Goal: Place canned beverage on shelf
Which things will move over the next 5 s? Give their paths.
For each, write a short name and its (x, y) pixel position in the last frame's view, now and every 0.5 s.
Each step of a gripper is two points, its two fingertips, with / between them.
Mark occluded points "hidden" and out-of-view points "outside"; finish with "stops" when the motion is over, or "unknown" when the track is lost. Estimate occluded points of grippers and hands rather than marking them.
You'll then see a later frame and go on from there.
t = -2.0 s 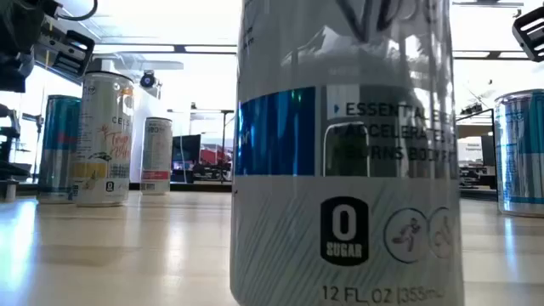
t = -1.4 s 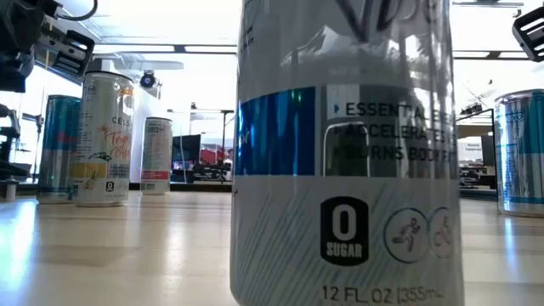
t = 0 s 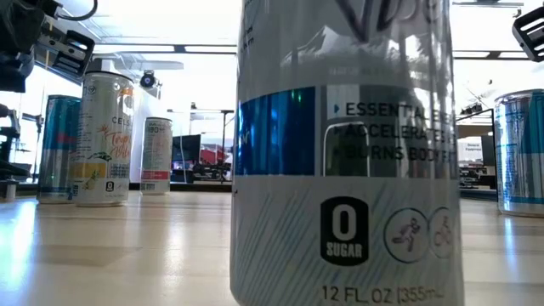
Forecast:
robot's right gripper: outside outside outside outside outside outside/(458, 23) outside/(452, 21) outside/(447, 29) outside (511, 16)/(499, 45) outside/(527, 68)

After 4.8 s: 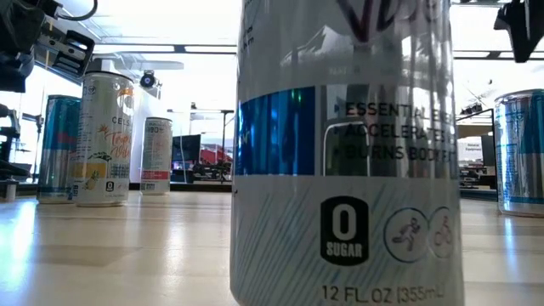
blue and silver Red Bull can: (526, 153) (526, 153) (525, 153) (518, 153) (510, 151) (503, 149) hidden hidden hidden hidden hidden
robot's right gripper: (541, 41)/(525, 63) (532, 64)/(513, 79) outside/(534, 128) (536, 116)/(517, 122) (522, 114)/(505, 121) (486, 88)/(482, 97) (409, 13)/(418, 25) (407, 50)/(419, 54) (405, 82)/(417, 82) (411, 85)/(426, 85) (408, 83)/(424, 84)

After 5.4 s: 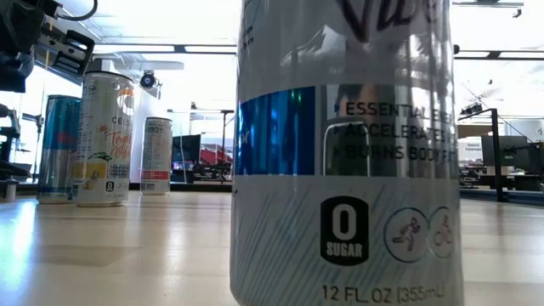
robot's right gripper: (406, 84)/(421, 86) (403, 83)/(417, 85) (399, 86)/(414, 88) (396, 84)/(417, 87) (416, 76)/(439, 75) (401, 87)/(425, 91) (393, 89)/(417, 91) (390, 92)/(413, 94) (398, 93)/(415, 93) (408, 92)/(426, 93) (410, 94)/(428, 94)

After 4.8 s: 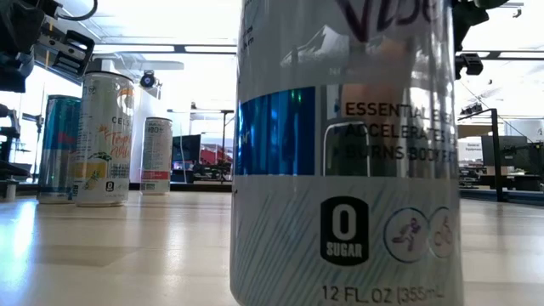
robot's right gripper: (409, 92)/(426, 92) (410, 96)/(429, 95) (409, 96)/(428, 96) (406, 97)/(432, 96) (416, 96)/(444, 96) (443, 85)/(471, 97) (474, 55)/(505, 82) outside outside outside outside

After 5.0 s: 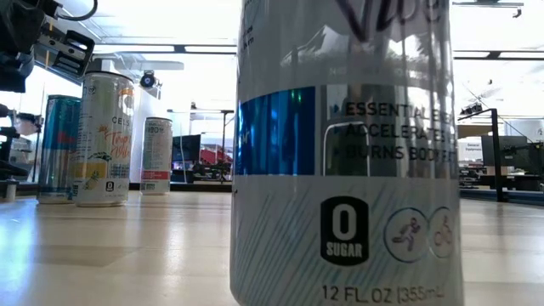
robot's right gripper: outside outside outside (541, 47)/outside (413, 95)/(436, 97) (387, 121)/(409, 123) (383, 119)/(410, 120) (392, 92)/(425, 94) (394, 97)/(439, 95) (383, 119)/(430, 118) (390, 121)/(422, 121)

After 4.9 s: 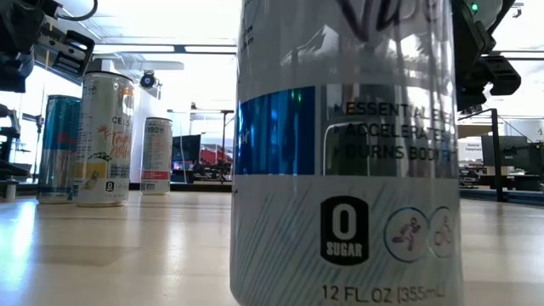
robot's right gripper: (389, 122)/(425, 121) (392, 113)/(419, 113) (393, 60)/(417, 64) (393, 33)/(412, 37) (388, 58)/(408, 55) (380, 67)/(399, 65) (374, 81)/(392, 79) (372, 85)/(389, 84) (370, 92)/(388, 91) (377, 85)/(397, 85) (376, 84)/(396, 83)

